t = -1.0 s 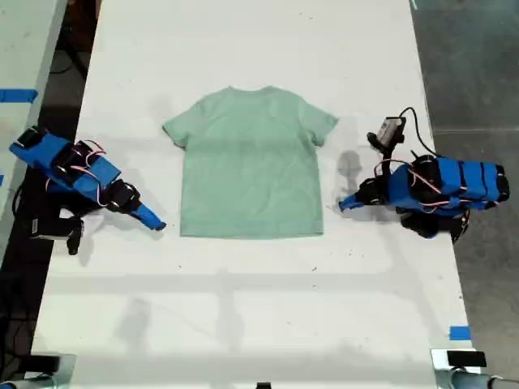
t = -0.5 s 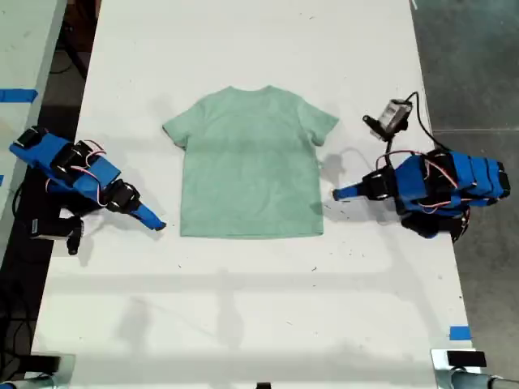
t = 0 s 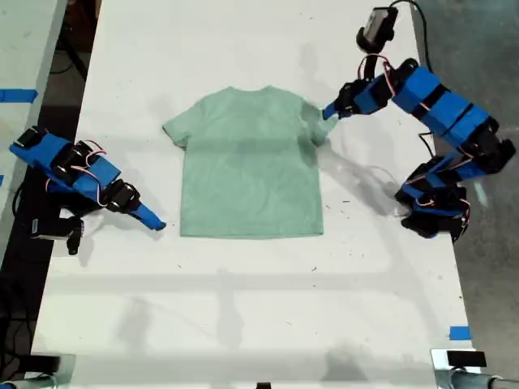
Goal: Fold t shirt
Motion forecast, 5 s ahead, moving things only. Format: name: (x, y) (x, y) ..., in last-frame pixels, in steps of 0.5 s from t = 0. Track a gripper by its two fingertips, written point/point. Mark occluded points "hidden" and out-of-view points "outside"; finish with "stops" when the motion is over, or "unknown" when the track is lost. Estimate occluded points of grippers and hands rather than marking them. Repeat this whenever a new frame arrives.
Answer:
robot's right gripper: (338, 114)/(329, 112) (336, 125)/(328, 123) (338, 121)/(329, 119) (336, 115)/(334, 115) (283, 116)/(282, 116) (270, 142)/(258, 144) (335, 107)/(333, 107) (345, 187)/(344, 187) (346, 191)/(345, 191) stops

